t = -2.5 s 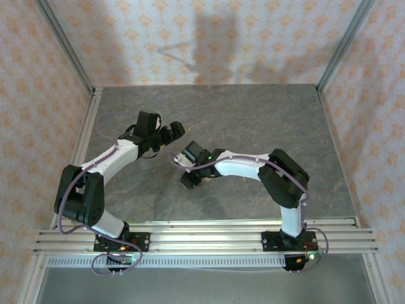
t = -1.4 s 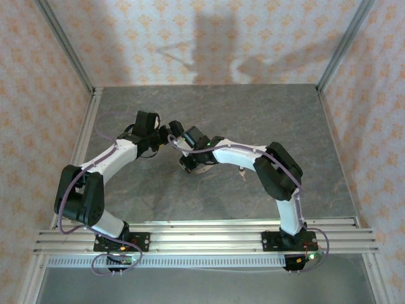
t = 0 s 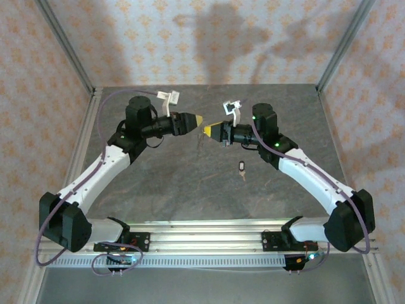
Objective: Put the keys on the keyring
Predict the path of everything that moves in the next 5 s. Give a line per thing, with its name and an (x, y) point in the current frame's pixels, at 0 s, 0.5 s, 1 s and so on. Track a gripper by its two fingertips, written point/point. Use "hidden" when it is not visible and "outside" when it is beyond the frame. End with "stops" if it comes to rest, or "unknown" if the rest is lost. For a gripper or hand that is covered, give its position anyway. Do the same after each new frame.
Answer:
metal key holder plate with rings: (199, 142) (199, 144) (203, 146) (208, 149) (206, 149) (211, 144) (211, 150) (213, 151) (216, 148) (218, 145) (219, 142)
robot's left gripper: (195, 118)/(201, 118) (204, 122)/(207, 123) (205, 124)/(207, 126) (206, 128)/(209, 132) (206, 133)/(206, 133) (207, 130)/(207, 130) (210, 132)/(210, 132) (212, 133)/(212, 133) (213, 129)/(213, 129) (215, 125)/(215, 125) (216, 124)/(216, 124)
robot's right gripper: (206, 129)/(206, 129) (207, 129)/(207, 129) (207, 129)/(207, 129) (207, 130)/(207, 130) (206, 134)/(206, 134) (206, 130)/(209, 131) (223, 114)/(227, 115) (222, 117)/(225, 117) (221, 122)/(223, 121) (221, 124)/(222, 124) (219, 127)/(220, 126)

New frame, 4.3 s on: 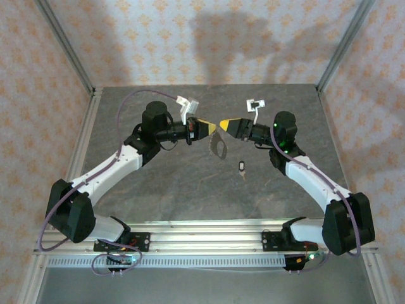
metal key holder plate with rings: (218, 145) (218, 144) (219, 141) (220, 137) (223, 127) (225, 123) (224, 131) (223, 133) (226, 133) (226, 133) (228, 130)
robot's left gripper: (215, 126)/(215, 126) (215, 125)/(215, 125) (215, 123)/(215, 123) (204, 111)/(211, 112) (203, 103)/(211, 99) (209, 101)/(213, 99) (221, 108)/(225, 107) (226, 106)/(230, 105) (227, 106)/(230, 106) (227, 110)/(231, 110) (229, 111)/(229, 111)
robot's right gripper: (221, 123)/(223, 123) (219, 126)/(220, 126) (219, 127)/(219, 127) (226, 120)/(226, 120) (234, 108)/(234, 108) (233, 110)/(233, 110) stops

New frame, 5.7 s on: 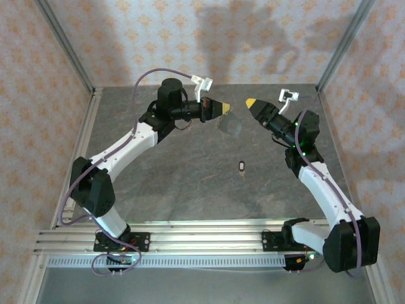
metal key holder plate with rings: (229, 125) (230, 129) (233, 132) (234, 131) (233, 128) (234, 127) (239, 124) (237, 125) stops
robot's left gripper: (228, 107)/(228, 107) (233, 109)/(233, 109) (234, 110)/(234, 110) (233, 108)/(233, 108) (233, 109)/(233, 109) (231, 106)/(233, 108) (215, 102)/(222, 101) (224, 104)/(229, 102) (232, 103)/(236, 101) (236, 104)/(240, 102) (238, 104)/(242, 103)
robot's right gripper: (248, 101)/(251, 104) (239, 104)/(240, 105) (235, 108)/(236, 108) (236, 112)/(236, 112) (236, 112)/(236, 112) (238, 110)/(238, 110) (244, 109)/(244, 109) stops

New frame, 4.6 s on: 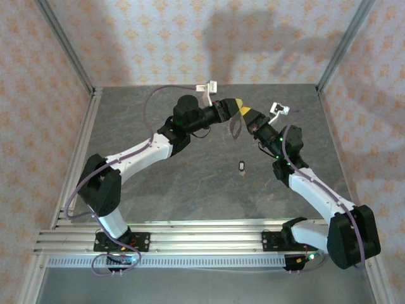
robot's left gripper: (237, 103)/(241, 102) (239, 104)/(242, 103) (239, 106)/(241, 106) (240, 108)/(240, 108) (231, 104)/(231, 104) (233, 110)/(233, 110) stops
robot's right gripper: (242, 109)/(242, 109) (242, 109)/(242, 109) (242, 109)/(242, 109) (245, 111)/(246, 113) (249, 102)/(251, 104) (235, 104)/(236, 105) (237, 109)/(238, 109) (236, 112)/(237, 112) (244, 109)/(244, 110) (234, 114)/(235, 114) (234, 112)/(235, 113)

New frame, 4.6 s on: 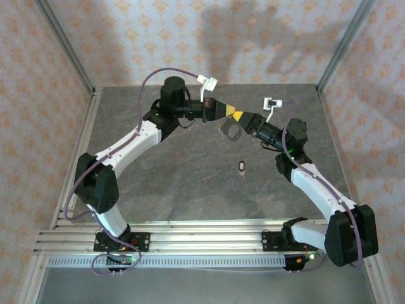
metal key holder plate with rings: (230, 129) (232, 129) (231, 129) (235, 131) (239, 132) (238, 131) (239, 132) (239, 132) (238, 131) (237, 130) (231, 129)
robot's left gripper: (233, 109)/(233, 109) (233, 109)/(233, 109) (233, 109)/(233, 109) (224, 103)/(229, 104) (227, 107)/(231, 106) (231, 110)/(235, 109) (236, 110)/(240, 109) (240, 110)/(241, 110) (241, 110)/(241, 110) (239, 109)/(239, 109) (235, 110)/(235, 110)
robot's right gripper: (234, 114)/(235, 114) (235, 112)/(235, 113) (236, 111)/(236, 111) (241, 111)/(241, 111) (243, 113)/(243, 113) (243, 112)/(243, 112) (243, 111)/(243, 111) (243, 111)/(243, 111) (259, 106)/(261, 110) (251, 108)/(252, 110) (255, 106)/(256, 109)

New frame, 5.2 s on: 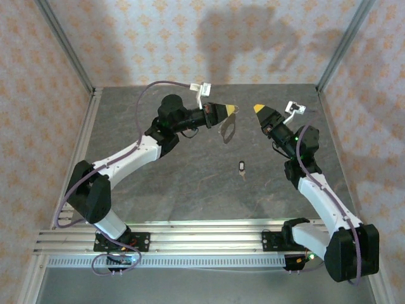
metal key holder plate with rings: (227, 128) (228, 125) (229, 125) (229, 126) (229, 126) (232, 123) (239, 126) (241, 129) (237, 128) (233, 129) (232, 132)
robot's left gripper: (233, 107)/(233, 107) (231, 105)/(231, 105) (231, 105)/(231, 105) (232, 106)/(232, 106) (232, 105)/(232, 105) (234, 103)/(234, 103) (234, 104)/(234, 104) (235, 107)/(236, 107) (235, 107)/(235, 107) (234, 110)/(234, 110) (217, 111)/(217, 111)
robot's right gripper: (256, 106)/(256, 109) (244, 107)/(244, 110) (241, 105)/(241, 107) (239, 105)/(239, 106) (238, 106)/(238, 106) (238, 104)/(238, 104) (239, 104)/(239, 104) (238, 105)/(238, 105) (238, 105)/(238, 105) (237, 107)/(238, 108) (245, 132)/(252, 137)

